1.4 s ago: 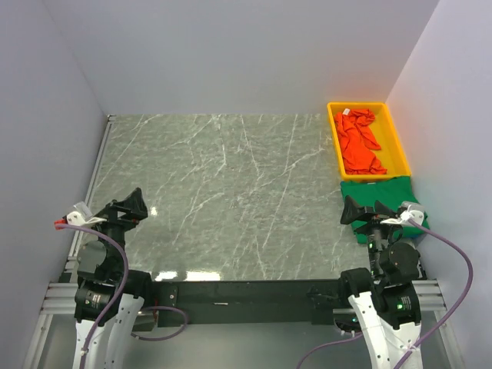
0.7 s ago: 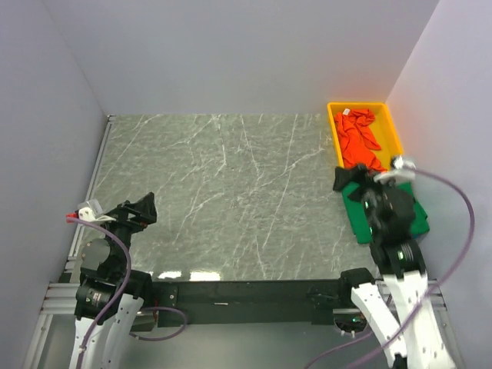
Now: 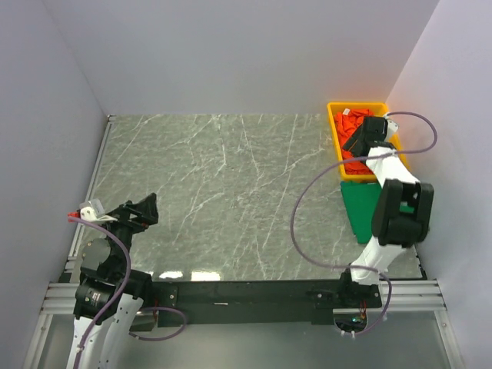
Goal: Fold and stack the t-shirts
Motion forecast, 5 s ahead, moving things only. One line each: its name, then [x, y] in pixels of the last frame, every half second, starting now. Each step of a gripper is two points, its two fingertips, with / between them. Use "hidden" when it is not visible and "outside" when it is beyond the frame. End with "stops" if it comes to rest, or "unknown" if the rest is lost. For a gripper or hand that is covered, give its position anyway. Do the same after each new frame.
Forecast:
orange t-shirt: [357, 142] [336, 124] [314, 106] [287, 117] [251, 183] [251, 183] [251, 183] [251, 183] [251, 183] [237, 190] [222, 197]
robot's left gripper: [131, 200]/[153, 193] [130, 200]/[153, 193] [131, 200]/[153, 193] [131, 200]/[154, 193] [137, 198]/[159, 192] [167, 196]/[186, 185] [201, 201]/[216, 189] [211, 195]/[220, 187] [210, 189]/[211, 188] [177, 176]/[177, 176] [147, 188]/[147, 188]
robot's right gripper: [350, 149]/[365, 161] [352, 156]/[354, 157] [353, 116]/[353, 116] [290, 83]/[290, 83] [294, 189]/[306, 191] [284, 214]/[296, 213] [283, 221]/[295, 220] [283, 224]/[295, 223] [283, 226]/[293, 225] [283, 226]/[294, 226] [279, 223]/[290, 223]

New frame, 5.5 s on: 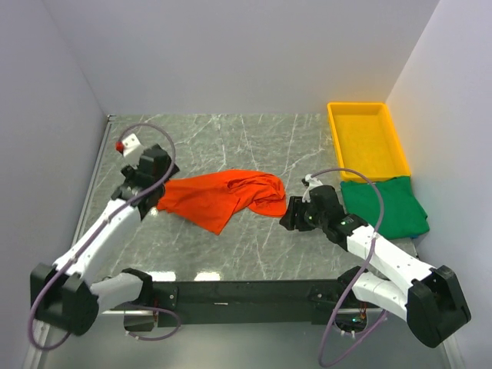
orange t-shirt: [220, 197] [218, 197] [218, 197] [218, 197] [218, 196] [219, 195] [212, 195] [201, 192] [199, 174] [226, 140] [314, 184]
robot's left gripper: [150, 177]/[169, 163] [191, 228]/[205, 222] [205, 232]/[217, 227] [210, 230]/[220, 226] [207, 226]/[207, 226] [159, 184]/[159, 184] [142, 177]/[142, 177] [129, 169]/[129, 169] [109, 123]/[109, 123] [70, 69]/[70, 69] outside
robot's right gripper: [280, 221]/[291, 221] [280, 221]/[290, 220] [280, 222]/[290, 221] [279, 223]/[290, 222] [280, 223]/[290, 222] [277, 210]/[286, 210] [277, 211]/[286, 211] [278, 209]/[283, 209] [300, 158]/[300, 158] [347, 100]/[347, 100] [410, 135]/[410, 135]

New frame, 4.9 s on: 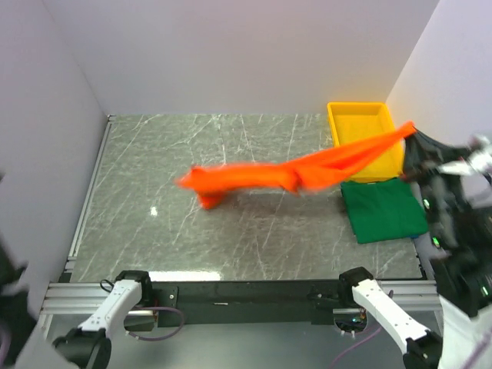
orange t-shirt: [298, 171] [355, 218] [350, 222] [348, 224] [347, 227] [324, 224] [245, 204] [223, 186] [230, 188] stops
robot's left gripper: outside [95, 116]/[103, 114] [216, 196]/[229, 192] [291, 219]/[307, 216] [306, 227]/[320, 223] [288, 222]/[288, 222] [168, 164]/[168, 164] [128, 140]/[128, 140] [139, 122]/[161, 115] [177, 201]/[190, 193] [191, 210]/[198, 204]
robot's right gripper: [406, 123]/[406, 123] [359, 149]/[359, 149] [332, 161]/[332, 161] [341, 176]/[341, 176] [340, 181]/[340, 181] [339, 183]/[339, 183] [327, 180]/[327, 180] [340, 177]/[340, 177] [334, 178]/[334, 178] [322, 188]/[322, 188] [319, 190]/[319, 190]

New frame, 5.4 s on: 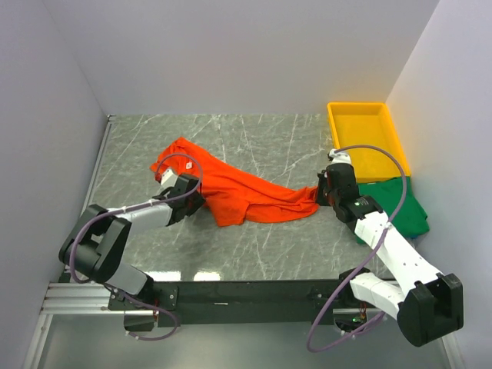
orange t-shirt: [229, 190] [232, 193] [236, 195] stops
robot's left gripper: [196, 204]/[203, 199] [177, 195]/[177, 195] [156, 172]/[156, 172] [159, 140]/[170, 137] [154, 169]/[174, 160] [164, 190]/[182, 180] [170, 183]/[185, 174] [173, 185]/[186, 177] [172, 173]/[182, 168] [168, 181]/[180, 174] [173, 184]/[182, 178]
robot's right gripper: [318, 192]/[318, 192] [321, 191]/[321, 191] [321, 186]/[321, 186] [320, 180]/[320, 180] [315, 182]/[315, 182] [314, 183]/[314, 183] stops

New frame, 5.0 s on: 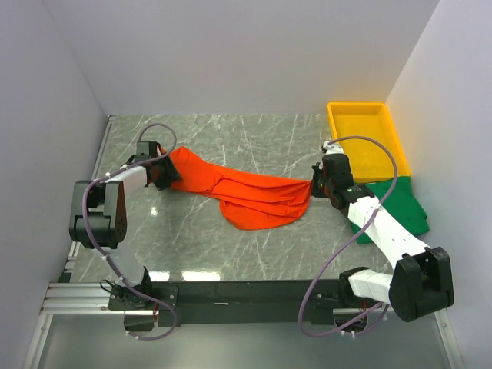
orange t-shirt: [238, 192] [238, 192] [238, 192] [238, 192] [238, 192] [238, 192] [235, 185] [219, 145] [194, 160] [205, 214] [227, 232]
robot's left gripper: [173, 184]/[182, 178] [175, 180]/[181, 176] [177, 179]/[181, 177] [178, 178]/[181, 176] [177, 177]/[180, 175] [178, 175]/[179, 175] [156, 157]/[156, 157] [91, 69]/[91, 69] [4, 79]/[4, 79] [81, 91]/[81, 91] [169, 146]/[169, 146]
robot's right gripper: [312, 186]/[312, 186] [312, 186]/[312, 186] [311, 186]/[311, 186] [311, 186]/[311, 186] [311, 187]/[311, 187] [310, 188]/[310, 188] [315, 179]/[315, 179] [333, 123]/[333, 123] [376, 130]/[376, 130] [348, 145]/[348, 145] [310, 171]/[310, 171]

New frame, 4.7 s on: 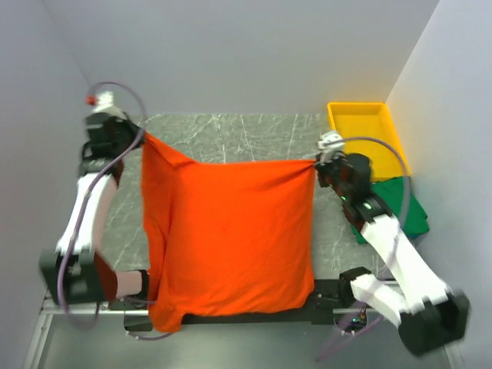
orange t-shirt: [225, 234] [228, 228] [229, 211] [229, 204] [229, 206] [229, 211] [230, 215] stops
robot's left gripper: [144, 129]/[144, 129] [171, 134]/[171, 134] [174, 122]/[174, 122] [167, 128]/[167, 128] [160, 139]/[160, 139] [156, 156]/[156, 156] [160, 187]/[160, 187] [165, 199]/[165, 199] [149, 201]/[161, 185] [146, 177]/[162, 165] [152, 172]/[164, 163]
robot's right gripper: [316, 162]/[316, 162] [308, 159]/[308, 159] [308, 142]/[308, 142] [310, 143]/[310, 143] [312, 149]/[312, 149] [315, 160]/[315, 160] [315, 167]/[315, 167] [314, 178]/[314, 178] [312, 188]/[322, 178] [313, 164]/[328, 161] [307, 161]/[315, 163]

